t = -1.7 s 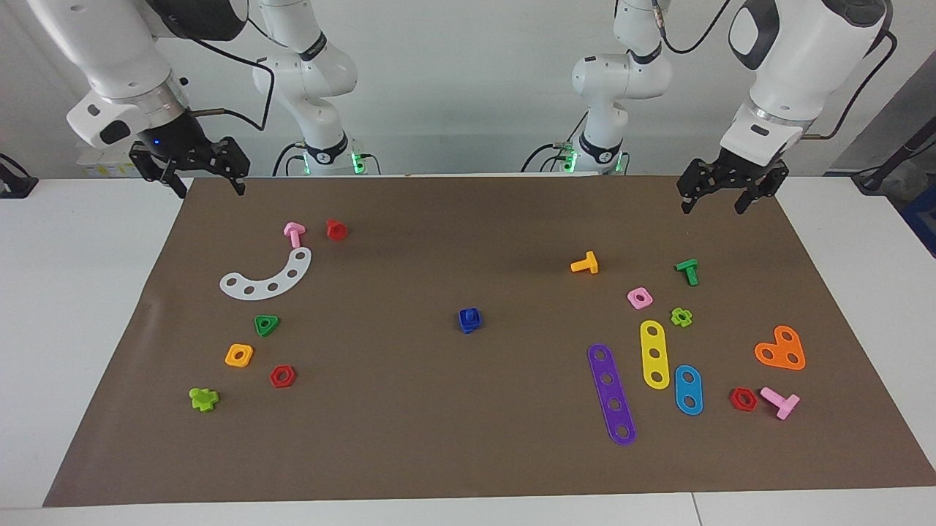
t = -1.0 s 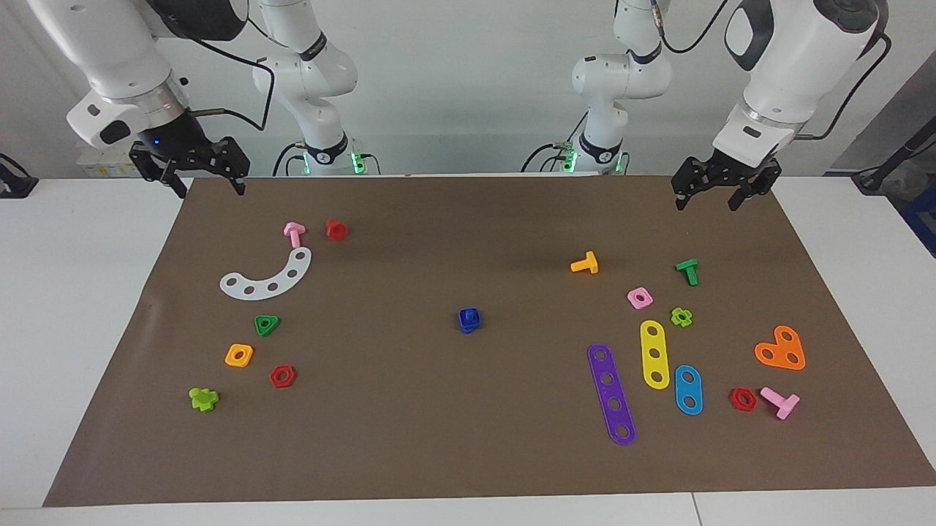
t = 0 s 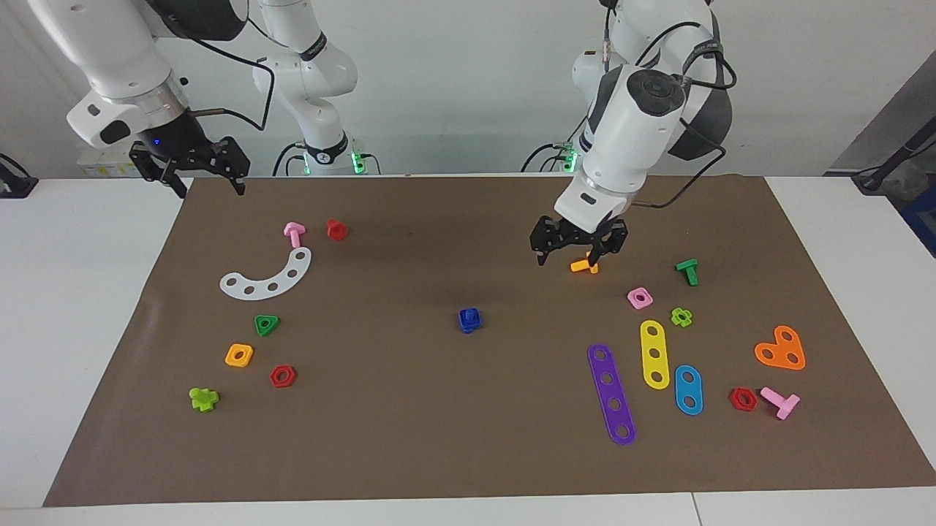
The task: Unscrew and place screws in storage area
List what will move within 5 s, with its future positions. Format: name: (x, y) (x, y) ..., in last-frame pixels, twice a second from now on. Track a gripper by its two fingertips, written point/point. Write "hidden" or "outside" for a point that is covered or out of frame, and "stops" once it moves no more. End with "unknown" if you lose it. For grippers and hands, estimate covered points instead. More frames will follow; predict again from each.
robot's left gripper: (545, 260)/(592, 261) (490, 285)/(534, 288) (462, 305)/(503, 310) (457, 312)/(495, 317) (454, 314)/(490, 320) (453, 315)/(487, 321) (455, 317)/(485, 322) (457, 318)/(483, 322) (460, 319)/(479, 322) (461, 317)/(481, 321) (468, 316)/(489, 318)

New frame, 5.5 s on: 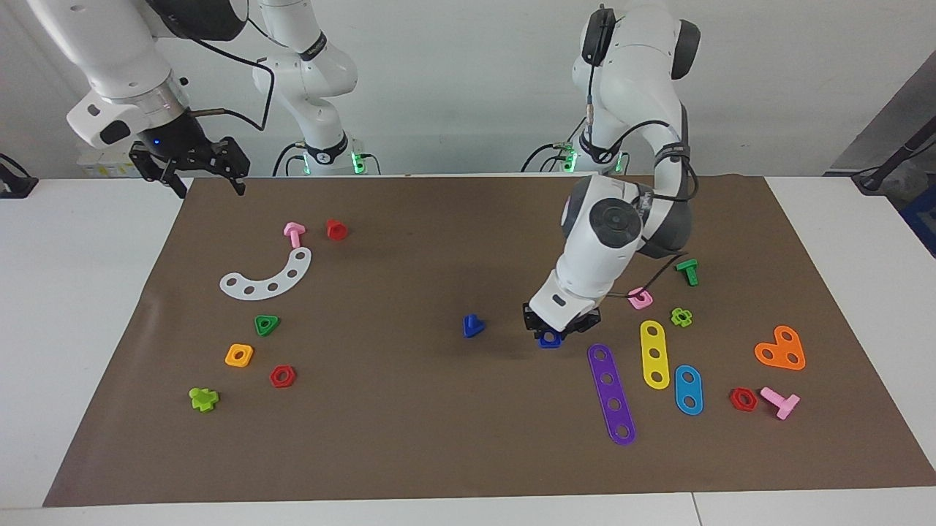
blue square nut: (548, 339) (585, 316) stops
robot's left gripper: (539, 335)/(561, 336) (583, 304)/(604, 307) (580, 302)/(600, 304) (580, 307)/(600, 309) (578, 306)/(617, 310) (649, 289)/(691, 289) (677, 232)/(724, 232) (680, 219)/(728, 219) stops
robot's right gripper: (184, 193)/(238, 190) (184, 193)/(238, 190) (184, 193)/(238, 190) (184, 193)/(238, 190) (184, 193)/(238, 190) (184, 193)/(238, 190) (184, 193)/(238, 190) (274, 217)/(327, 215) (421, 279)/(466, 276) (451, 319)/(491, 316) (458, 322)/(485, 320)

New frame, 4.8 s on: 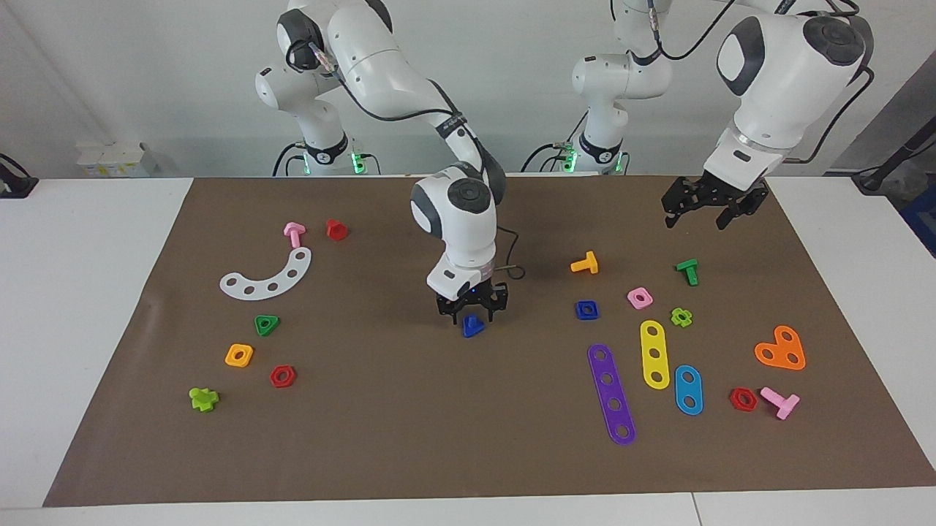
blue triangular-head screw: (472, 326) (472, 326) (472, 326) (470, 330) (332, 328) (293, 328) stops
robot's left gripper: (675, 222)/(722, 223) (674, 222)/(721, 223) (673, 223)/(720, 223) (673, 223)/(720, 223) (673, 223)/(720, 223) (672, 223)/(720, 223) (673, 224)/(720, 224) (674, 224)/(721, 224) (679, 208)/(726, 207) stops
robot's right gripper: (456, 322)/(488, 320) (461, 323)/(487, 321) (465, 324)/(483, 323) (461, 329)/(469, 329) (322, 328)/(331, 327) (285, 326)/(294, 325) (278, 330)/(300, 327) (224, 287)/(274, 285) (187, 195)/(238, 200) stops

